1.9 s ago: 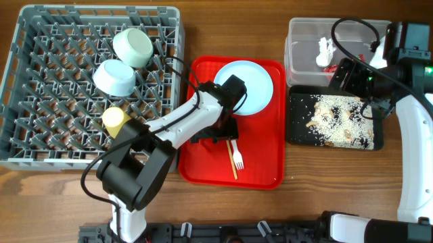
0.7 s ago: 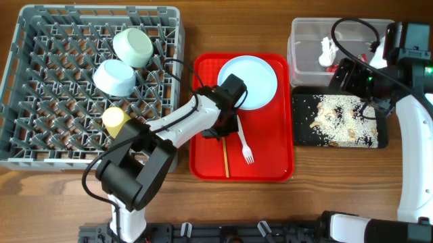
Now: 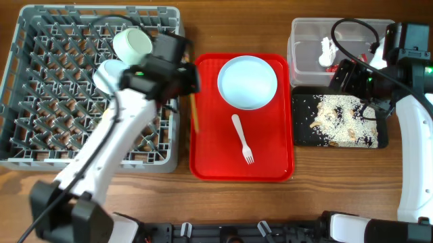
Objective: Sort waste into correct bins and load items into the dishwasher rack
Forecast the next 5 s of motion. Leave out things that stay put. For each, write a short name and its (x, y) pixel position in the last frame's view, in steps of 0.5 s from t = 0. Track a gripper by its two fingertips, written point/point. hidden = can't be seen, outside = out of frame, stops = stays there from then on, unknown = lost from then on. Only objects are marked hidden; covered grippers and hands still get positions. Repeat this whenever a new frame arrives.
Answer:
wooden chopstick: (192, 93) (175, 90) (164, 97) (160, 103) stops
white plastic fork: (243, 139) (243, 139) (243, 139) (243, 139) (242, 139) (236, 139) (168, 90) (166, 110) (167, 112) (169, 115) (169, 116)
light blue plate: (248, 82) (248, 82) (248, 82) (248, 82) (248, 82) (248, 82) (248, 82) (248, 82) (240, 87) (231, 91) (223, 88)
robot's left gripper: (188, 79)/(189, 79) (168, 82)/(168, 82) (162, 79)/(182, 79) (223, 112)/(243, 112) (240, 139)/(244, 139) (237, 136)/(237, 136) (169, 82)/(169, 82) (156, 81)/(175, 80) (225, 72)/(244, 80) (247, 106)/(258, 118) (251, 113)/(251, 113)

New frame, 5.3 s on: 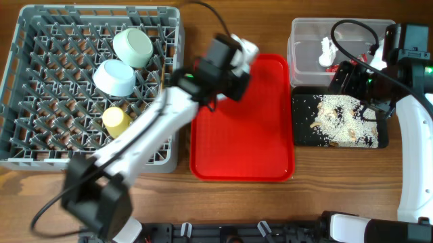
light blue plate: (216, 78) (188, 65) (167, 59) (169, 73) stops
robot's left gripper: (244, 78)/(244, 78) (168, 36)/(168, 36) (153, 40)/(170, 34) (143, 70)/(173, 61) (155, 85)/(191, 81) (132, 95)/(168, 88) (121, 132)/(158, 127) stops
robot's right gripper: (332, 84)/(367, 100) (332, 85)/(367, 100) (332, 85)/(367, 100) (327, 82)/(362, 96) (315, 61)/(350, 69) (311, 83)/(347, 89) (321, 118)/(360, 123) (317, 108)/(355, 113) (313, 114)/(351, 109) (300, 128)/(338, 120) (300, 128)/(338, 120)

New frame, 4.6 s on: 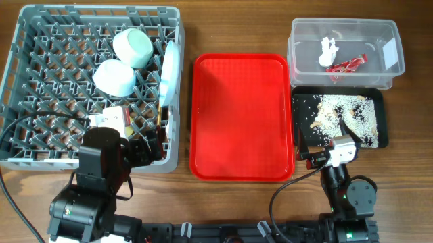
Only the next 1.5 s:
robot's left gripper: (121, 133)/(158, 128) (121, 133)/(158, 128) (111, 129)/(147, 121) (105, 126)/(138, 122)

